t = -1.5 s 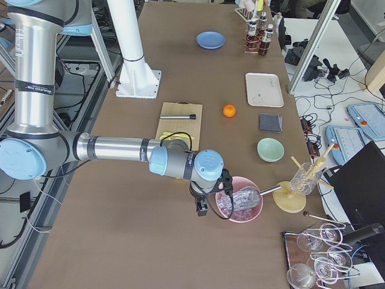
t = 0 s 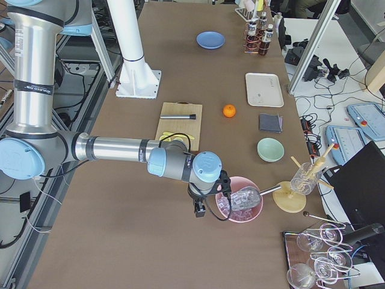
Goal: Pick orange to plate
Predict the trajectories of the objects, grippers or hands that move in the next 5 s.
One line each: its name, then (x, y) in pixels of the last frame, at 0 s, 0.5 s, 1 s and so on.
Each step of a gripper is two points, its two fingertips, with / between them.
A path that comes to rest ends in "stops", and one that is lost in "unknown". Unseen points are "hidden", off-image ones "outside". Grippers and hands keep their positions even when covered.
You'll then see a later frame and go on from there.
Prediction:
left gripper: (200, 217)/(200, 213) (204, 214)/(204, 210) (208, 211)/(208, 207) (211, 210)/(211, 206) (209, 211)/(209, 207) (210, 209)/(210, 204) (210, 206)/(210, 202) (211, 203)/(211, 199) (211, 200)/(211, 196) (217, 183)/(217, 179) (228, 158)/(228, 153)
right gripper: outside outside outside outside outside outside (212, 13)/(212, 10) (212, 19)/(212, 16) (212, 31)/(212, 29) (213, 37)/(213, 35) (214, 39)/(214, 37)

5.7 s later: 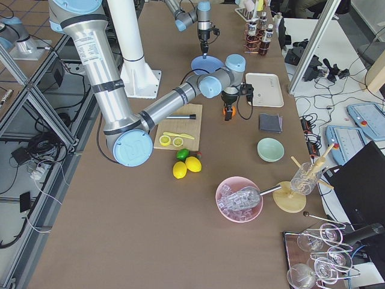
blue plate: (208, 66) (199, 78) (196, 84) stops
orange: (229, 111) (229, 111) (229, 111) (229, 110) (229, 108) (218, 100) (201, 89) (192, 84) stops
left gripper: (227, 121)/(228, 117) (223, 117)/(224, 113) (225, 115)/(225, 110) (228, 114)/(228, 108) (230, 112)/(229, 107) (218, 104)/(218, 98) (201, 92)/(201, 86) (193, 87)/(194, 82) (201, 89)/(201, 84) (208, 110)/(208, 106) (215, 168)/(214, 163)
right gripper: (205, 58)/(205, 57) (197, 70)/(197, 68) (194, 75)/(194, 73) (193, 76)/(193, 74) (195, 76)/(194, 72) (201, 66)/(201, 62) (211, 51)/(211, 48) (216, 43)/(216, 40) (218, 40)/(218, 37) (220, 38)/(220, 35) outside

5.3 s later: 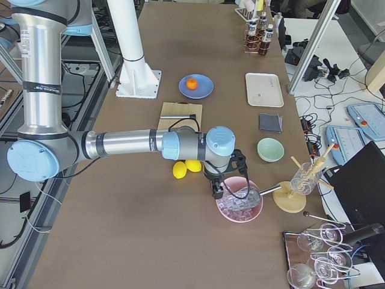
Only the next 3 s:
left gripper: (218, 199)/(218, 194) (213, 219)/(213, 214) (212, 225)/(212, 221) (214, 226)/(214, 222) (216, 226)/(216, 221) (219, 224)/(219, 220) (220, 223)/(220, 219)

